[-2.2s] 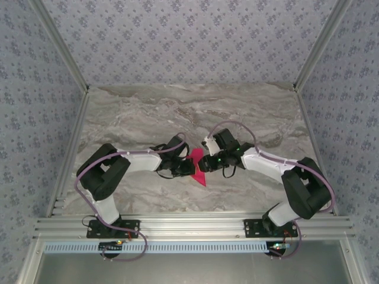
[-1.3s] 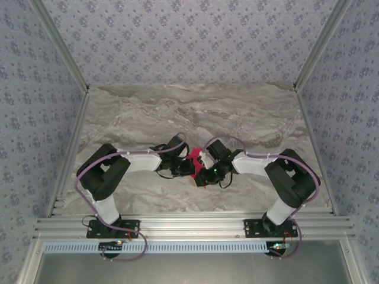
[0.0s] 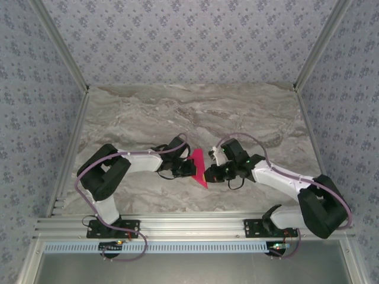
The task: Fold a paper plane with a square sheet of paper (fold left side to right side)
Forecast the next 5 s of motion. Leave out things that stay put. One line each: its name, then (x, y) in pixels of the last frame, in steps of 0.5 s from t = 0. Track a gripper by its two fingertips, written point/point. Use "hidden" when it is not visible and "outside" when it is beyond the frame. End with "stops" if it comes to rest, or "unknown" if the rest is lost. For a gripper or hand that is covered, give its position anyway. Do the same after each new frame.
robot's left gripper: (194, 174)/(194, 174) (194, 174)/(194, 174) (194, 173)/(194, 173) (198, 176)/(198, 176) (198, 177)/(198, 177) (196, 178)/(196, 178) (193, 176)/(193, 176) (187, 171)/(187, 171) (175, 164)/(175, 164) (187, 174)/(187, 174) (193, 173)/(193, 173)

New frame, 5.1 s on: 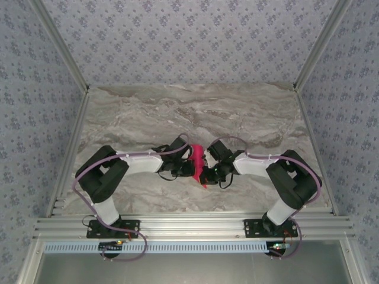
robot's left gripper: (192, 173)/(192, 173) (181, 164)/(182, 164) (195, 174)/(196, 174) (196, 174)/(196, 174) (196, 173)/(196, 173) (184, 158)/(190, 157) (162, 173)/(172, 169) (163, 173)/(173, 168) (175, 171)/(185, 167) (186, 168)/(193, 166) (191, 165)/(191, 165)
robot's right gripper: (201, 184)/(202, 184) (201, 184)/(202, 184) (201, 184)/(202, 184) (205, 186)/(206, 186) (215, 190)/(215, 190) (214, 177)/(223, 175) (203, 171)/(213, 168) (198, 168)/(203, 166) (201, 165)/(201, 165) (203, 167)/(203, 167) (207, 164)/(214, 161)

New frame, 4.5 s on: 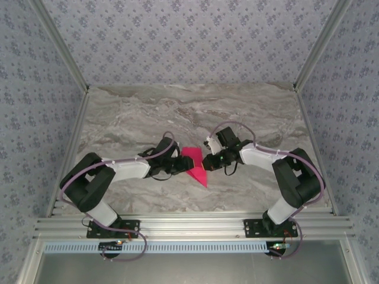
robot's left gripper: (186, 168)/(193, 166) (191, 165)/(191, 165) (192, 163)/(192, 163) (193, 163)/(193, 163) (189, 165)/(193, 163) (170, 163)/(183, 157) (170, 164)/(178, 159) (181, 170)/(187, 167) (188, 169)/(194, 166) stops
robot's right gripper: (203, 167)/(203, 167) (207, 165)/(214, 162) (201, 183)/(209, 176) (196, 182)/(203, 174) (200, 179)/(201, 178) (196, 176)/(196, 176) (201, 180)/(202, 180) (203, 180)/(203, 180) (204, 181)/(204, 181) (204, 181)/(205, 181) (202, 180)/(207, 178)

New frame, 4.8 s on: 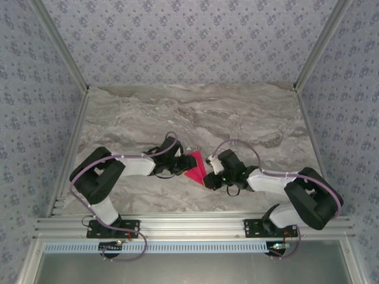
robot's right gripper: (204, 182)/(206, 181) (203, 173)/(210, 171) (204, 167)/(211, 166) (201, 166)/(207, 167) (198, 170)/(202, 171) (199, 171)/(200, 171) (201, 171)/(201, 172) (202, 171)/(202, 171) stops

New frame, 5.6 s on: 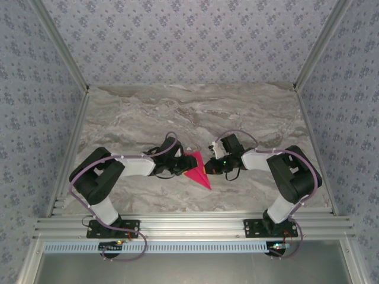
robot's left gripper: (189, 169)/(196, 166) (189, 169)/(196, 166) (186, 167)/(194, 163) (187, 161)/(194, 158) (193, 162)/(199, 159) (192, 165)/(197, 163) stops
robot's right gripper: (204, 171)/(204, 171) (204, 172)/(204, 172) (204, 172)/(204, 172) (203, 172)/(203, 172) (203, 172)/(203, 172) (203, 172)/(203, 172) (203, 172)/(203, 172) (204, 167)/(208, 166) (200, 180)/(203, 180) (202, 182)/(205, 182) (204, 184)/(206, 184)

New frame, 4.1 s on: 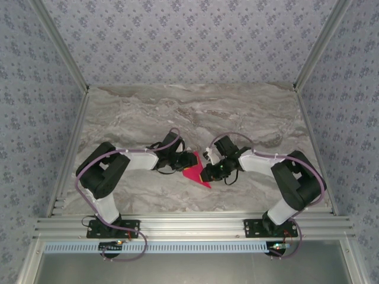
robot's right gripper: (201, 181)/(203, 180) (202, 182)/(205, 182) (204, 184)/(206, 184) (206, 187)/(208, 187) (208, 189)/(209, 189) (211, 194)/(213, 194) (208, 182)/(209, 181) (203, 174)/(203, 174) (202, 179)/(202, 179) (204, 183)/(204, 183) (204, 183)/(204, 183)

